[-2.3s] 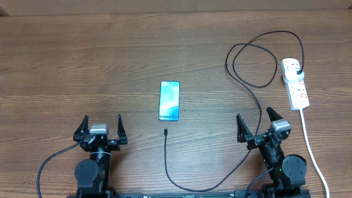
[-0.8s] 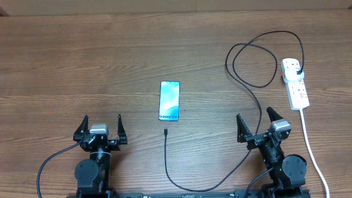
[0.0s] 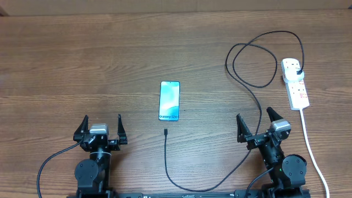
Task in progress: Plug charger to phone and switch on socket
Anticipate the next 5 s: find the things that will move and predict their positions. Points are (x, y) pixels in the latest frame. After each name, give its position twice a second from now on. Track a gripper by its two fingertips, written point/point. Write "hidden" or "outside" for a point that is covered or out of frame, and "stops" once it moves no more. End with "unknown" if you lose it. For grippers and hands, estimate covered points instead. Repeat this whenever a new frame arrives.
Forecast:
robot's left gripper: (89, 117)/(119, 116) (89, 117)/(119, 116) (89, 117)/(119, 116) (89, 117)/(119, 116) (86, 113)/(117, 112) (100, 123)/(129, 125) (105, 118)/(133, 115) (129, 88)/(130, 88) (142, 95)/(167, 91) (156, 99)/(180, 98) (156, 96)/(181, 96)

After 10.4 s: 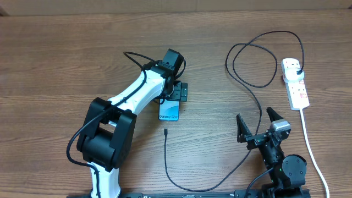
robot's left gripper: (159, 96)/(183, 96) (159, 95)/(183, 96) (158, 97)/(182, 98) (157, 100)/(181, 100) (157, 100)/(181, 101) (158, 98)/(182, 98) (159, 99)/(182, 100) (156, 100)/(179, 101) (152, 106)/(176, 108) (151, 106)/(175, 107) (154, 96)/(179, 97)

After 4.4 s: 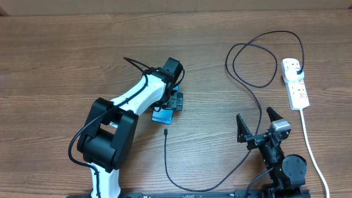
robot's left gripper: (152, 106)/(176, 107) (154, 95)/(179, 96) (155, 95)/(179, 99) (156, 100)/(177, 104) (155, 102)/(177, 102) (148, 103)/(170, 101) (147, 103)/(171, 101) (147, 103)/(171, 101) (147, 103)/(171, 102) stops
robot's right gripper: (239, 116)/(267, 108) (239, 116)/(267, 108) (239, 116)/(267, 108) (239, 116)/(267, 108) (239, 116)/(267, 108) (239, 116)/(267, 108) (239, 116)/(267, 108) (239, 115)/(267, 108) (236, 117)/(262, 110) (248, 109)/(274, 103) (240, 89)/(266, 88)

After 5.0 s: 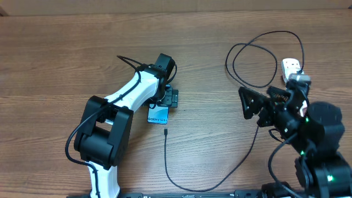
blue-screen Galaxy smartphone: (159, 104) (159, 104) (159, 104) (159, 104) (159, 104) (160, 104) (169, 105) (180, 104) (185, 104) (188, 105) (184, 92)
robot's left gripper: (148, 103)/(172, 104) (148, 103)/(172, 104) (148, 103)/(172, 104) (149, 103)/(172, 104) (151, 101)/(172, 102) (152, 103)/(170, 104) (163, 107)/(179, 103) (177, 106)/(189, 99) (182, 107)/(194, 102) (183, 108)/(197, 101) (187, 95)/(193, 88)
robot's right gripper: (240, 89)/(266, 88) (229, 91)/(251, 91) (222, 93)/(243, 100) (218, 103)/(239, 112) (218, 107)/(238, 117) (218, 107)/(238, 117) (209, 109)/(230, 117) (186, 113)/(206, 118) (182, 112)/(193, 115) (188, 113)/(189, 113) (189, 102)/(189, 102)

